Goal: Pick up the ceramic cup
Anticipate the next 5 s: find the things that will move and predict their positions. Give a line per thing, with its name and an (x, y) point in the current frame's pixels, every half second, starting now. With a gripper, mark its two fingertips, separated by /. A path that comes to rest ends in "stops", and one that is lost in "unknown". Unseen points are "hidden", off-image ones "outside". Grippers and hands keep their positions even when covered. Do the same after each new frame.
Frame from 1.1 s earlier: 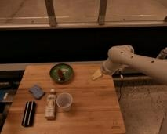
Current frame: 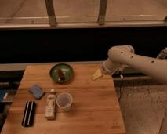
robot's right gripper: (93, 79)/(107, 74) (93, 79)/(107, 74) (93, 79)/(107, 74) (93, 79)/(107, 74) (88, 86)/(103, 79) (79, 89)/(93, 81) (74, 92)/(87, 84) (73, 92)/(87, 84) (70, 94)/(83, 85) (66, 97)/(79, 88) (64, 100)/(76, 92)

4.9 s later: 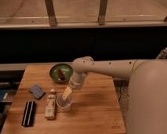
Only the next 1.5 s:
translucent plastic cup: (64, 102) (65, 101) (66, 99) (67, 97)
robot's right gripper: (64, 99)/(77, 91) (66, 100)/(73, 95) (68, 98)/(70, 97) (72, 90)/(74, 89)

